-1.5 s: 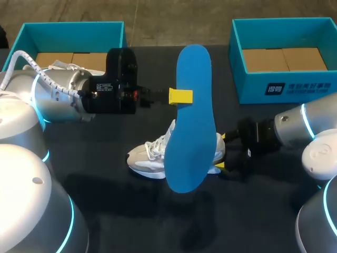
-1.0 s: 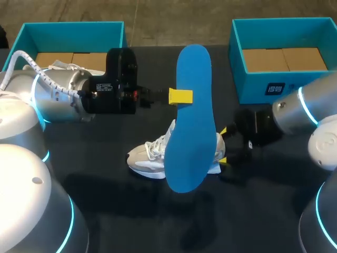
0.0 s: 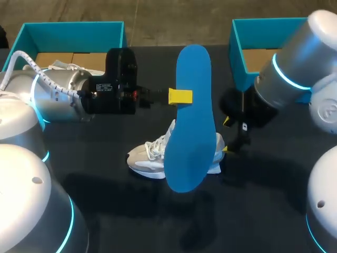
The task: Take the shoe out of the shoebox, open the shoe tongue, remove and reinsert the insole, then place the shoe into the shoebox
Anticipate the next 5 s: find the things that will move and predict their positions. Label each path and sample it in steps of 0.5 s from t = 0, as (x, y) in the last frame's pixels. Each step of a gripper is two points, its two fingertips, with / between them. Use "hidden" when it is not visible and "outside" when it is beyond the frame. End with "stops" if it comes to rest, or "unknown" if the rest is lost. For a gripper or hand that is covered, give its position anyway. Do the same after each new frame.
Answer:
white and beige sneaker: (178, 154) (178, 154) (178, 154) (178, 154) (178, 154) (178, 154) (178, 154) (178, 153) (176, 148) (174, 143) (172, 141)
robot's right gripper: (226, 151)/(227, 127) (217, 149)/(219, 126) (212, 149)/(213, 126) (209, 157)/(209, 133) (208, 157)/(209, 134) (200, 145)/(201, 122) (194, 147)/(195, 126) (195, 147)/(195, 134) (194, 144)/(195, 143) (192, 142)/(192, 141) (188, 144)/(189, 144)

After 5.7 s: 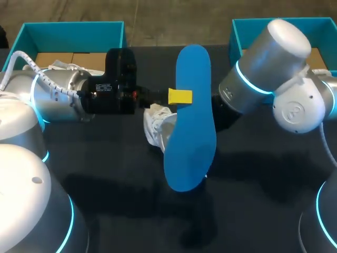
white and beige sneaker: (174, 142) (176, 147) (177, 151) (179, 154) stops
blue and black insole: (192, 121) (192, 121) (192, 121) (192, 121) (191, 120) (191, 117) (190, 113) (188, 104) (186, 93) (186, 92) (183, 92)
robot's left gripper: (193, 96)/(192, 96) (193, 96)/(192, 96) (193, 96)/(192, 96) (193, 96)/(192, 96) (193, 96)/(192, 96) (193, 96)/(192, 96) (191, 97)/(191, 97) (186, 90)/(186, 91) (185, 86)/(185, 88) (185, 86)/(184, 87) (180, 90)/(180, 92)
robot's right gripper: (190, 146)/(191, 145) (190, 153)/(191, 153) (192, 160)/(193, 160) (190, 159)/(198, 159) (183, 142)/(203, 144) (191, 138)/(208, 141) (201, 116)/(215, 125) (214, 108)/(227, 120) (217, 110)/(229, 123) (218, 108)/(230, 123) (227, 91)/(236, 112)

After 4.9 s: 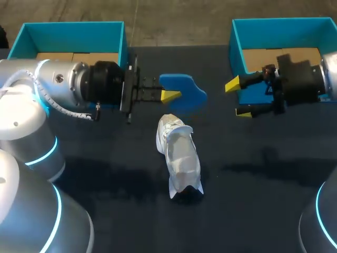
blue and black insole: (183, 93) (183, 89) (182, 95) (186, 102) (193, 105) (198, 102) (203, 102) (206, 108) (206, 114) (201, 116) (197, 114)
robot's left gripper: (181, 90)/(181, 92) (181, 90)/(180, 91) (179, 95)/(179, 97) (184, 110)/(184, 111) (193, 112)/(193, 113) (202, 113)/(202, 114) (203, 113)/(202, 115) (198, 103)/(187, 125) (188, 96)/(165, 118) (190, 93)/(160, 109) (202, 86)/(168, 96)
robot's right gripper: (226, 91)/(235, 111) (227, 93)/(236, 114) (225, 88)/(233, 109) (222, 84)/(229, 105) (209, 86)/(214, 105) (204, 90)/(207, 99) (205, 94)/(205, 95) (208, 101)/(208, 102) (207, 105)/(207, 106) (201, 107)/(202, 107) (197, 104)/(198, 105)

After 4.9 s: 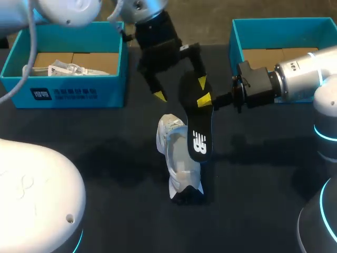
blue and black insole: (197, 114) (197, 112) (197, 112) (199, 112) (204, 110) (213, 109) (219, 105) (220, 103) (216, 104) (209, 106) (207, 107)
robot's left gripper: (201, 87)/(167, 98) (207, 85)/(172, 91) (213, 86)/(177, 89) (217, 85)/(181, 90) (216, 82)/(182, 93) (210, 78)/(181, 96) (200, 78)/(179, 99) (195, 75)/(183, 97) (196, 74)/(192, 96) (206, 75)/(204, 94) (208, 85)/(208, 90)
robot's right gripper: (198, 105)/(198, 106) (197, 102)/(198, 103) (198, 103)/(198, 103) (199, 103)/(199, 104) (205, 100)/(206, 101) (214, 98)/(214, 99) (221, 96)/(221, 97) (224, 92)/(224, 93) (219, 93)/(219, 94) (210, 96)/(210, 97) (208, 95)/(208, 96)

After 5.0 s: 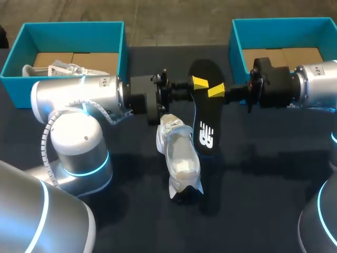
blue and black insole: (207, 106) (205, 110) (201, 115) (194, 125) (187, 134) (185, 137) (185, 138) (184, 138) (180, 144) (175, 152) (169, 161)
robot's left gripper: (208, 84)/(208, 90) (207, 90)/(207, 92) (202, 97)/(202, 100) (195, 107)/(195, 109) (191, 118)/(191, 120) (187, 120)/(187, 123) (187, 121)/(187, 123) (187, 121)/(187, 123) (186, 122)/(186, 124) (178, 141)/(178, 143) (175, 152)/(175, 154)
robot's right gripper: (208, 95)/(208, 96) (210, 92)/(210, 98) (222, 91)/(228, 100) (220, 93)/(231, 99) (218, 102)/(229, 99) (220, 109)/(227, 94) (219, 107)/(227, 92) (219, 107)/(226, 92) (223, 126)/(231, 107) (224, 136)/(232, 115) (224, 136)/(231, 114)

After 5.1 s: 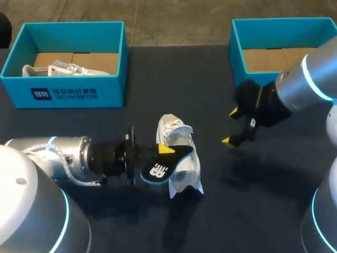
blue and black insole: (167, 163) (170, 162) (173, 161) (175, 161) (177, 163) (179, 163) (180, 162) (180, 161) (182, 164) (183, 166) (182, 159)
robot's left gripper: (174, 153)/(175, 155) (175, 153)/(175, 155) (178, 154)/(179, 157) (180, 154)/(180, 156) (182, 158)/(183, 160) (183, 159)/(183, 161) (181, 159)/(181, 161) (180, 158)/(181, 160) (181, 154)/(182, 164) (181, 163)/(182, 165) (181, 158)/(181, 160)
robot's right gripper: (226, 142)/(233, 118) (222, 160)/(225, 134) (218, 169)/(218, 141) (214, 174)/(212, 146) (210, 174)/(209, 146) stops

